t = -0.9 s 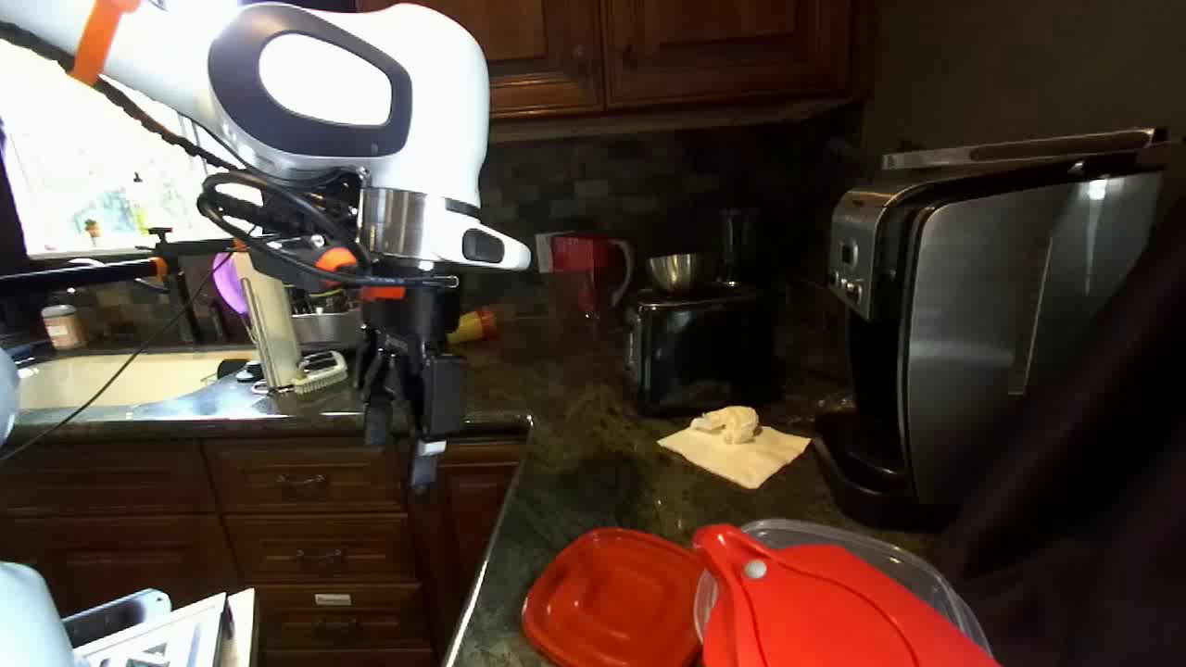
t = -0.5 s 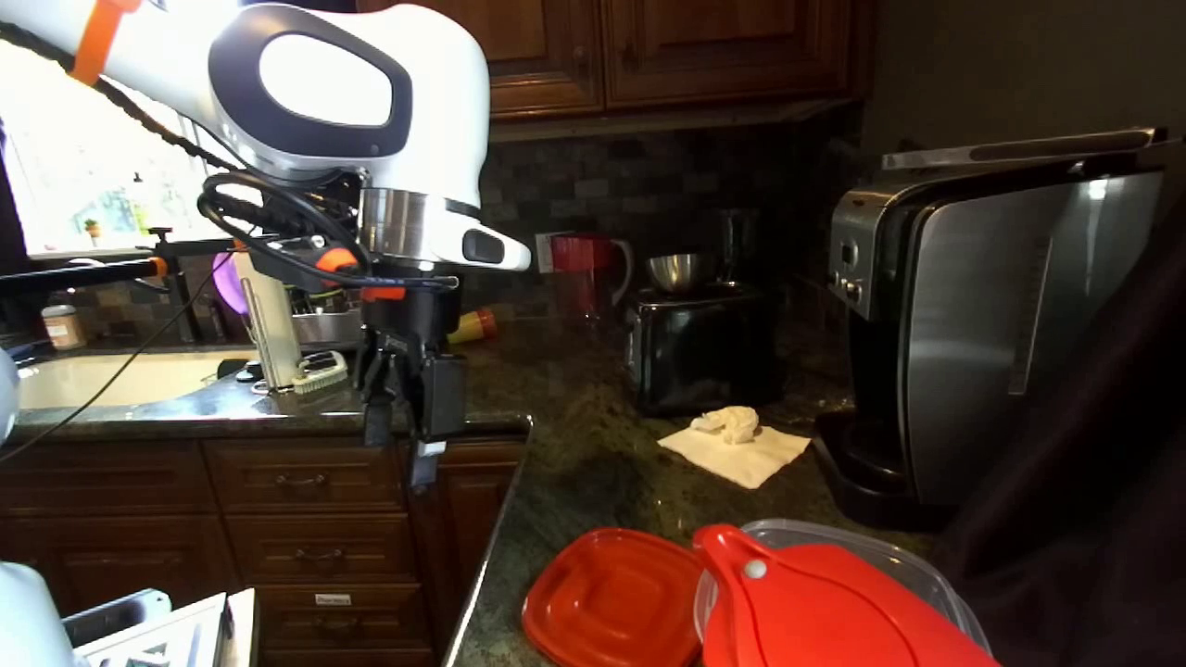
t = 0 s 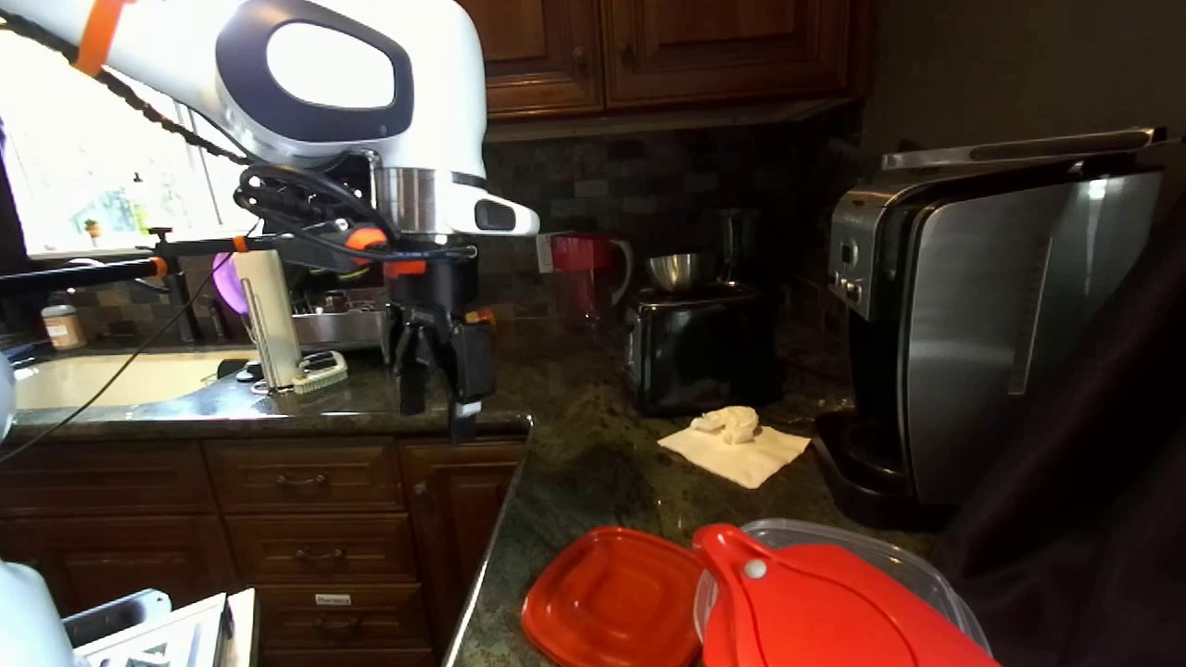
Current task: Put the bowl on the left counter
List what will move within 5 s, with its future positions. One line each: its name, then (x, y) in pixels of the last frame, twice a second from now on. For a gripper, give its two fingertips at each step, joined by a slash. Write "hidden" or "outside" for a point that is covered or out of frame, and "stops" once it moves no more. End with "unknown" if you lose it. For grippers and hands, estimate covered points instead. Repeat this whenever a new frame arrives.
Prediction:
small silver metal bowl: (680, 272) (680, 272) (680, 272) (680, 272) (680, 272) (680, 272) (680, 272) (680, 272) (678, 270) (649, 251) (587, 227)
gripper: (462, 443)/(415, 417) (547, 257)/(508, 248) (566, 225)/(531, 216) (620, 178)/(602, 172) (684, 185)/(681, 187) (664, 225)/(666, 225) (670, 236)/(670, 234) (682, 260)/(681, 256) (687, 266)/(687, 265) (671, 233)/(671, 233) (588, 217)/(588, 217)

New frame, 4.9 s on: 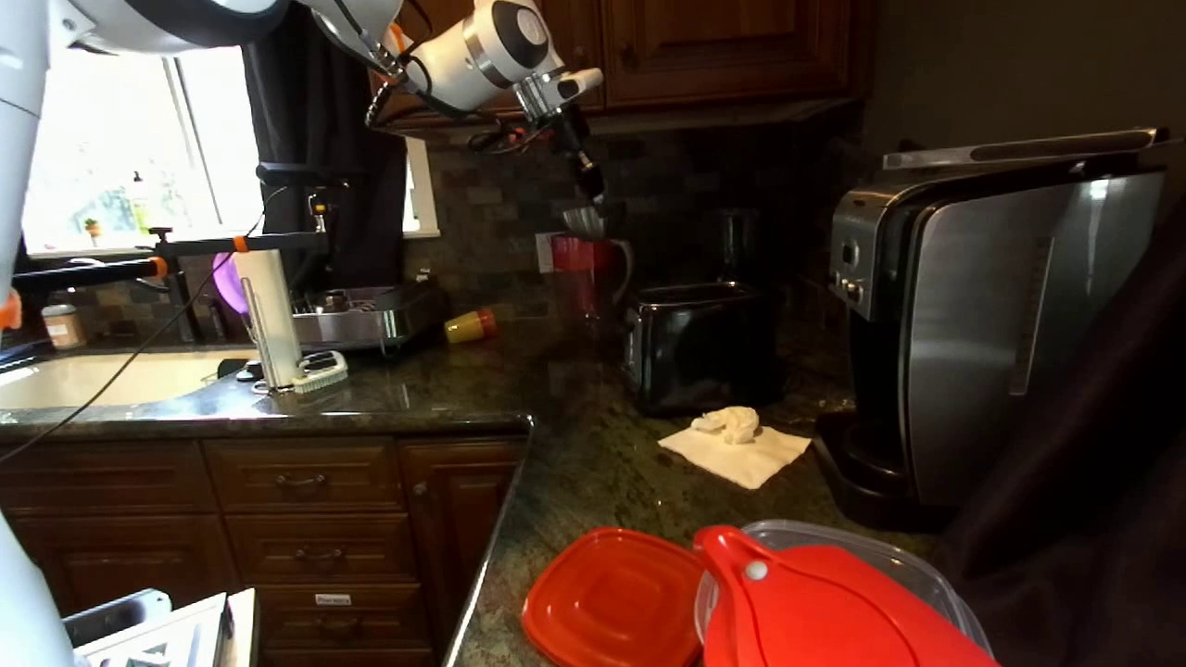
small silver metal bowl: (593, 221) (572, 246) (551, 271) (523, 319) (531, 324) (539, 329) (542, 338) stops
gripper: (606, 214)/(605, 214) (594, 218)/(594, 218) (572, 263)/(571, 263) (544, 320)/(544, 320) (538, 317)/(537, 317) (556, 330)/(556, 330) (555, 344)/(554, 343) (555, 339)/(549, 333) (561, 285)/(552, 277) (563, 284)/(569, 277) (557, 292)/(558, 287)

